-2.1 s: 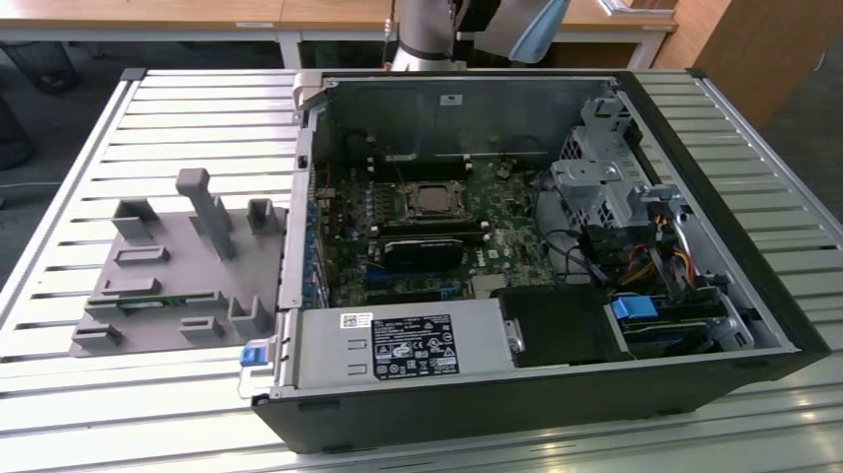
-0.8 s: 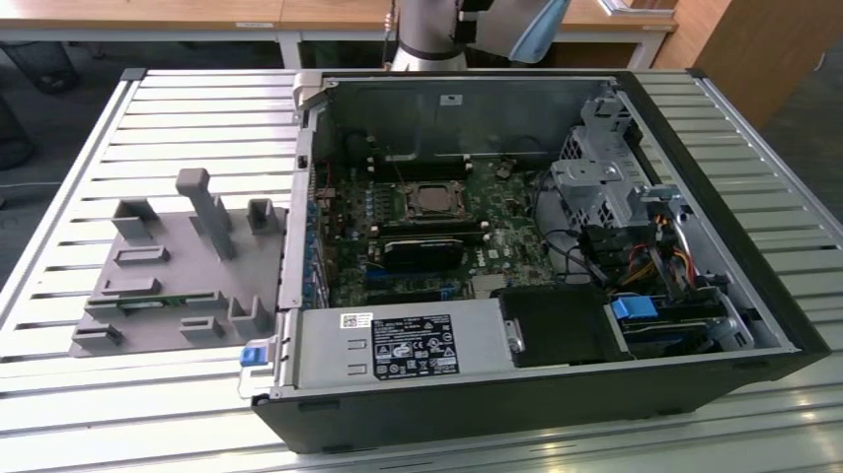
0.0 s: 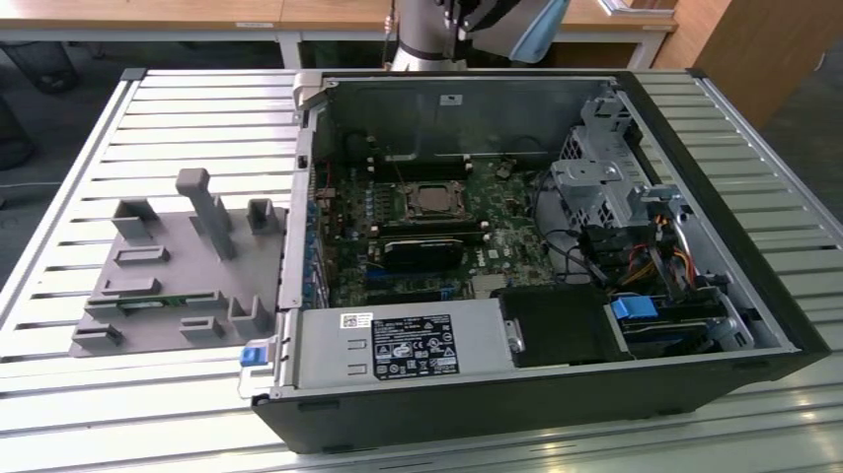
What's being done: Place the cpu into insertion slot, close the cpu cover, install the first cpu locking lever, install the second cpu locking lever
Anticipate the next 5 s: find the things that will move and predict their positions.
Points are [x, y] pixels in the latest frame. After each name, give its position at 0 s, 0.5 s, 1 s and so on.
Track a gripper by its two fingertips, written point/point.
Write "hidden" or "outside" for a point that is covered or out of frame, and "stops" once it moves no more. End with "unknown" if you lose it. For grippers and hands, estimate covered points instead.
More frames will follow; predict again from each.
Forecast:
gripper: [458, 64]/[458, 64] [453, 78]/[453, 78] [447, 93]/[446, 93] [442, 105]/[441, 105] [440, 109]/[439, 109] [440, 110]/[439, 110] [440, 111]/[439, 111] [440, 111]/[439, 111] [439, 114]/[439, 114] [439, 118]/[438, 118] [438, 122]/[438, 122]

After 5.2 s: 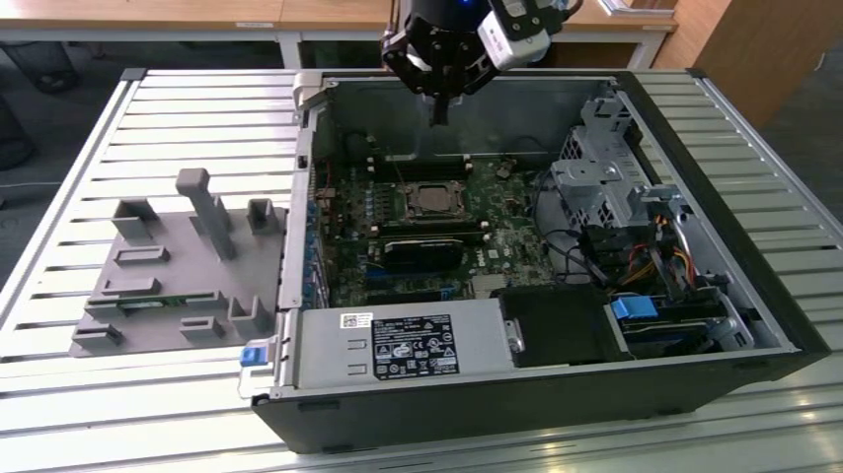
gripper: [438, 123]/[438, 123] [438, 124]/[438, 124] [437, 127]/[437, 127] [429, 130]/[428, 130] [428, 136]/[427, 136] [427, 139]/[426, 139] [423, 144]/[422, 144] [418, 149]/[418, 149] [414, 154]/[414, 154] [407, 158]/[406, 158] [401, 162]/[401, 162]

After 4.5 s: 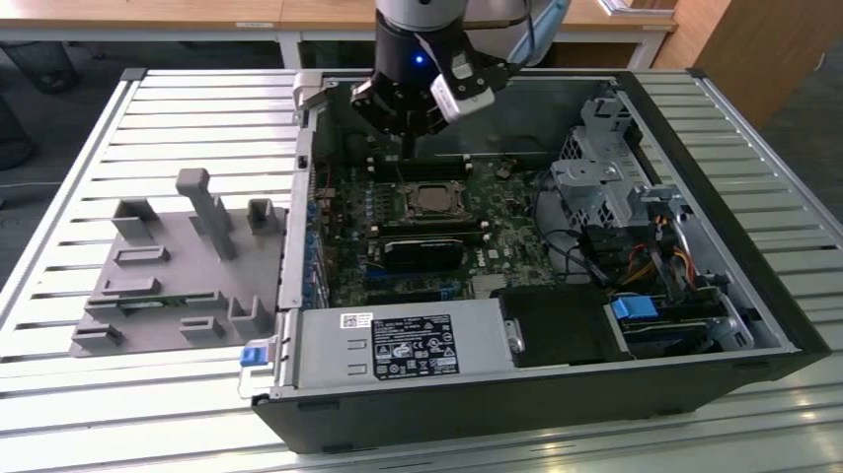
gripper: [407, 158]/[406, 158] [401, 162]/[401, 162] [401, 163]/[400, 163] [396, 165]/[396, 165] [393, 166]/[393, 166] [391, 166]/[391, 166] [388, 165]/[387, 165] stops

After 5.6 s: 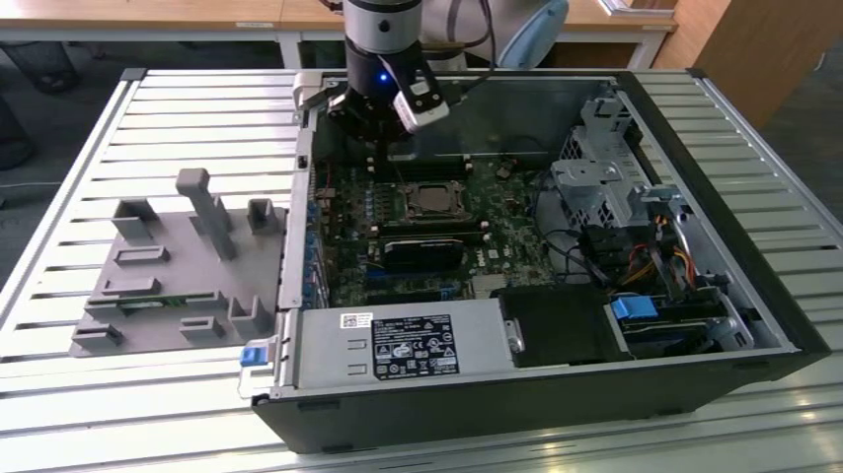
metal cpu locking lever: [399, 172] [399, 172] [399, 172] [405, 172] [412, 173] [419, 173] [425, 173] stops
gripper: [382, 161]/[381, 161] [382, 160]/[381, 160] [386, 160]/[386, 160] [397, 160]/[396, 160] [412, 160]/[412, 160] [424, 160]/[424, 160] [425, 159]/[424, 159] [429, 160]/[429, 160] [429, 164]/[429, 164] stops

